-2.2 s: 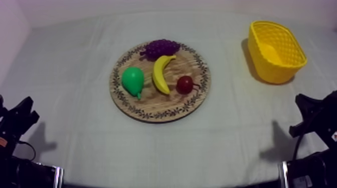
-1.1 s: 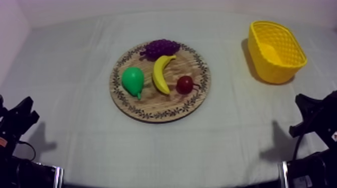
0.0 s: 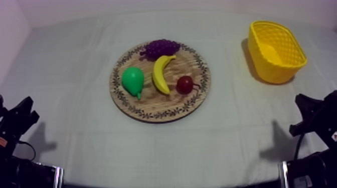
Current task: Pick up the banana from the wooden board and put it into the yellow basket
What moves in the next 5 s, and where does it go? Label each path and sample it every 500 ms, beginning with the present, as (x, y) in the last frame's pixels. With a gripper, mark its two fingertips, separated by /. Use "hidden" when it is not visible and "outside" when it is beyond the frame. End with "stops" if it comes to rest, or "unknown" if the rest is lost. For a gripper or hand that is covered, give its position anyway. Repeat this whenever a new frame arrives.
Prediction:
robot's right gripper: (295, 95)/(295, 95) (304, 81)/(304, 81) (320, 26)/(320, 25) outside outside (197, 20)/(197, 19) (181, 25)/(182, 25) (167, 31)/(167, 31) (164, 25)/(167, 24) (152, 39)/(179, 29) (140, 46)/(181, 30)

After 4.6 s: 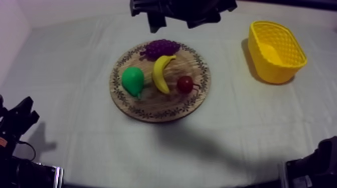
yellow banana: (161, 74) (161, 74) (161, 74) (161, 74) (161, 74) (162, 73) (177, 59) (201, 37) (243, 26) (279, 29) (287, 41)
robot's right gripper: (148, 42)/(181, 29) (139, 47)/(179, 31) (136, 60)/(170, 47) (140, 76)/(169, 65) (141, 83)/(167, 73) (147, 81)/(157, 77) (153, 74)/(163, 69) (179, 44)/(190, 40) (224, 26)/(236, 25) (261, 27)/(272, 27) (264, 37)/(276, 37)

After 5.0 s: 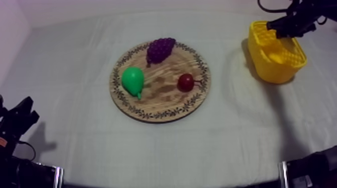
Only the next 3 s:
yellow banana: (287, 41) (272, 56) stops
robot's right gripper: (264, 37)/(276, 37) (267, 30)/(281, 30) (287, 31)/(288, 31) (293, 71)/(294, 71) (293, 94)/(293, 94) (298, 93)/(299, 93) (298, 93)/(299, 93)

